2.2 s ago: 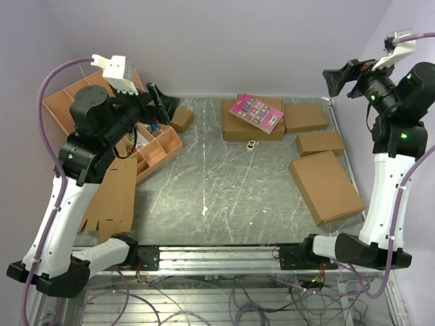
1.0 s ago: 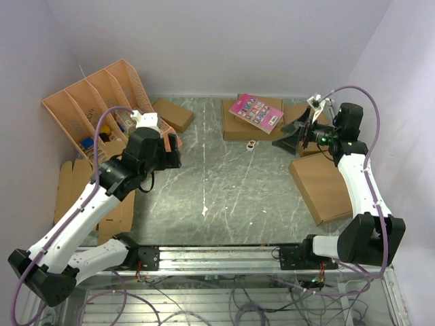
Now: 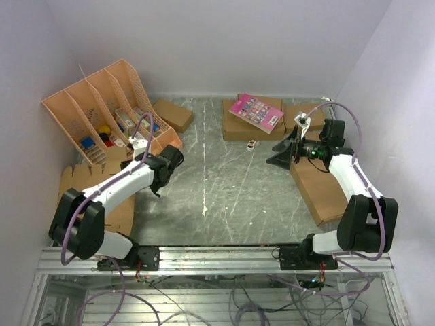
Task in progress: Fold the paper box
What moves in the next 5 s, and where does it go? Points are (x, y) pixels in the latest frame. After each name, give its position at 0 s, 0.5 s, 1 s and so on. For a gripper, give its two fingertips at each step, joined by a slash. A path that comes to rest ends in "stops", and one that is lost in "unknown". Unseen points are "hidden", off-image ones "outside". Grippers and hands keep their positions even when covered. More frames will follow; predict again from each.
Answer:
flat brown cardboard box blank: (99, 198) (99, 198) (106, 192) (130, 184) (180, 173) (212, 162) (223, 154) (234, 149) (247, 131) (245, 111) (238, 107)
robot's left gripper: (123, 184)/(139, 178) (128, 183)/(144, 176) (132, 181)/(132, 181) (162, 165)/(162, 165) (209, 150)/(209, 150) (232, 131)/(232, 131) (235, 128)/(235, 128) (226, 138)/(241, 126) (194, 149)/(208, 149) (183, 146)/(194, 152) (188, 137)/(196, 146)
robot's right gripper: (267, 160)/(272, 149) (267, 160)/(271, 149) (266, 161)/(271, 150) (252, 171)/(254, 157) (234, 169)/(237, 149) (239, 164)/(251, 145) (250, 148)/(255, 142) (254, 146)/(255, 145) (270, 132)/(271, 132) (275, 115)/(275, 114) (278, 105)/(278, 105)

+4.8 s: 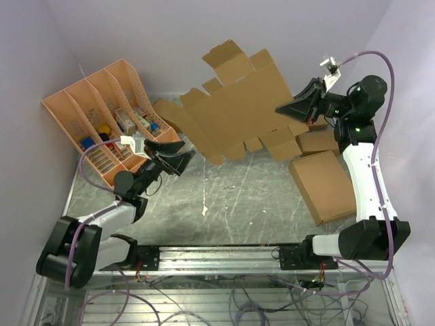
flat brown cardboard box blank: (239, 107) (237, 107) (239, 107) (231, 123) (230, 140) (229, 147) (227, 133) (224, 123) (226, 124) stops
robot's left gripper: (184, 142)/(193, 150) (193, 129)/(197, 138) (194, 132)/(194, 132) (189, 135)/(189, 135) (192, 147)/(192, 147) (192, 151)/(192, 151) (184, 139)/(190, 152) (171, 123)/(179, 138) (174, 128)/(177, 137) (177, 131)/(178, 134) (179, 137)/(179, 137)
robot's right gripper: (276, 108)/(276, 108) (278, 106)/(278, 106) (277, 109)/(276, 108) (271, 130)/(276, 116) (268, 132)/(273, 110) (260, 127)/(261, 121) (266, 113)/(266, 112) (269, 99)/(269, 98) (270, 99)/(270, 98) (270, 100)/(270, 99) (269, 105)/(270, 95)

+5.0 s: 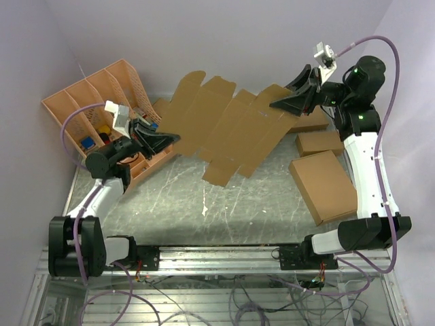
flat brown cardboard box blank: (226, 126) (219, 133) (220, 139) (220, 145) (221, 147) (224, 153) (224, 152) (224, 151) (224, 150) (223, 151) (219, 146)
robot's left gripper: (179, 136)/(179, 136) (178, 146)/(178, 146) (180, 153)/(180, 153) stops
robot's right gripper: (270, 103)/(270, 97) (276, 112)/(287, 85) (260, 109)/(261, 107) (251, 127)/(251, 125) (247, 137)/(247, 133) (245, 141)/(245, 135) (246, 147)/(246, 141) (262, 129)/(262, 120) (255, 138)/(255, 135) (250, 148)/(248, 138) (245, 147)/(244, 139)

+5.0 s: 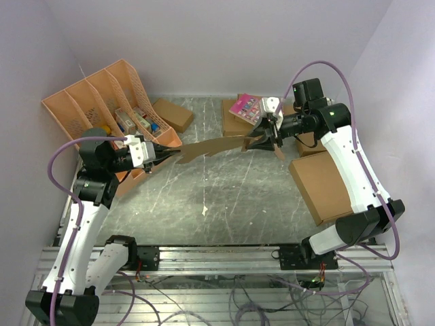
flat brown cardboard box blank: (219, 145) (223, 151) (221, 147) (222, 141) (224, 132) (226, 128) (226, 128) (225, 127) (226, 128) stops
robot's left gripper: (180, 151)/(180, 151) (181, 150)/(181, 150) (182, 152)/(182, 152) (176, 147)/(176, 147) (178, 145)/(178, 145) (181, 143)/(181, 143) (179, 143)/(179, 143) (179, 138)/(179, 138) stops
robot's right gripper: (245, 147)/(244, 139) (244, 143)/(244, 142) (249, 142)/(249, 121) (319, 100)/(329, 91) (304, 108)/(306, 102) (295, 109)/(294, 106) (293, 115)/(292, 111) (291, 117)/(290, 113) (298, 111)/(298, 106) (298, 107)/(298, 107) (292, 118)/(292, 117)

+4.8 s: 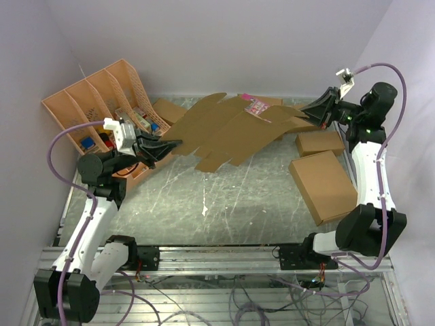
flat brown cardboard box blank: (228, 130) (228, 131) (228, 131) (228, 130) (228, 130) (228, 127) (227, 124) (226, 121) (226, 123) (227, 125) (228, 128)
robot's right gripper: (293, 113)/(294, 112) (289, 122)/(289, 120) (286, 129)/(286, 124) (285, 132)/(285, 128) (284, 134)/(284, 129) (283, 137)/(283, 132) (284, 132)/(284, 130) (285, 123)/(284, 123) (288, 109)/(288, 108) (290, 116)/(290, 113) (289, 123)/(290, 118)

